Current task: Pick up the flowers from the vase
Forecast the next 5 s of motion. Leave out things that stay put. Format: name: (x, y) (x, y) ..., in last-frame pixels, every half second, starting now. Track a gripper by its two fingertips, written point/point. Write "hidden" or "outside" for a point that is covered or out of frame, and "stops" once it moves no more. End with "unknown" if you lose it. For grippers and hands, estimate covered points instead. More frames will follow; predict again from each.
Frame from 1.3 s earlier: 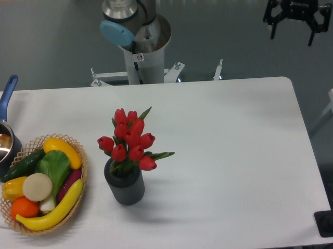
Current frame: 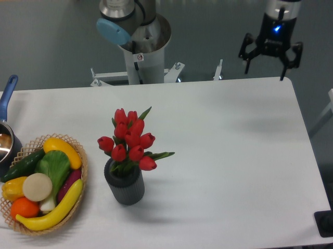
red tulip bouquet: (131, 143) (131, 143) (131, 143) (131, 143) (131, 143) (129, 144) (128, 144) (127, 143) (121, 144) (121, 145) (123, 135)
dark gray ribbed vase: (125, 181) (125, 181) (125, 181) (125, 181) (125, 181) (125, 181) (125, 181) (125, 181) (125, 180) (122, 176) (115, 171)
gripper: (279, 80)/(247, 74) (255, 94)/(223, 85) (216, 117)/(190, 101) (174, 148)/(152, 127) (149, 156)/(130, 134) (139, 161)/(121, 137) (138, 165)/(119, 140) (138, 167)/(119, 142) (125, 161)/(119, 152) (123, 159)/(119, 154) (124, 150)/(119, 144)

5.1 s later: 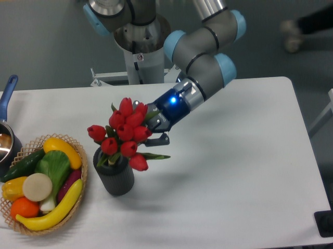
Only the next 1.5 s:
red tulip bouquet: (123, 134) (122, 111) (124, 93) (128, 81)
gripper: (124, 148)/(120, 142) (125, 125)/(120, 119) (119, 105)/(113, 99) (124, 100)/(117, 94)

